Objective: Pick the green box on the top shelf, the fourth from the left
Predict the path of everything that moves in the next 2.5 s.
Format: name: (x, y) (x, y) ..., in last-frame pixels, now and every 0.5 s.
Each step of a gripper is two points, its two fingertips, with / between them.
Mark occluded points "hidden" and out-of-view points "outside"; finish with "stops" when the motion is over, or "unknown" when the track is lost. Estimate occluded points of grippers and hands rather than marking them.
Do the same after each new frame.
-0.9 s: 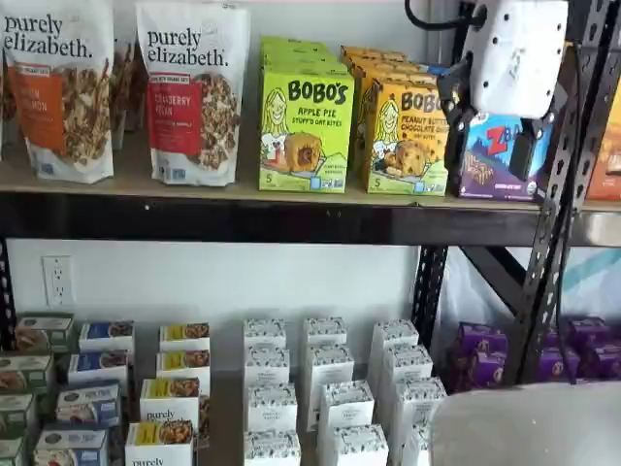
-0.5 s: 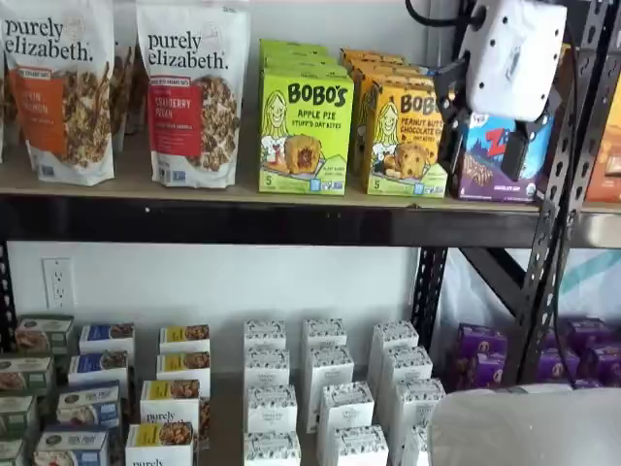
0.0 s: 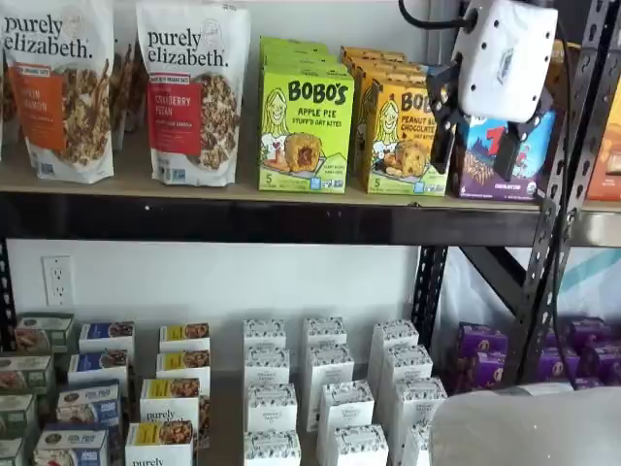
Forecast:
white robot gripper with black fingers: (439, 171)/(504, 179) (425, 168)/(488, 175) (412, 160)/(474, 165) (397, 150)/(458, 155) (379, 138)/(441, 144) (368, 130)/(430, 137)

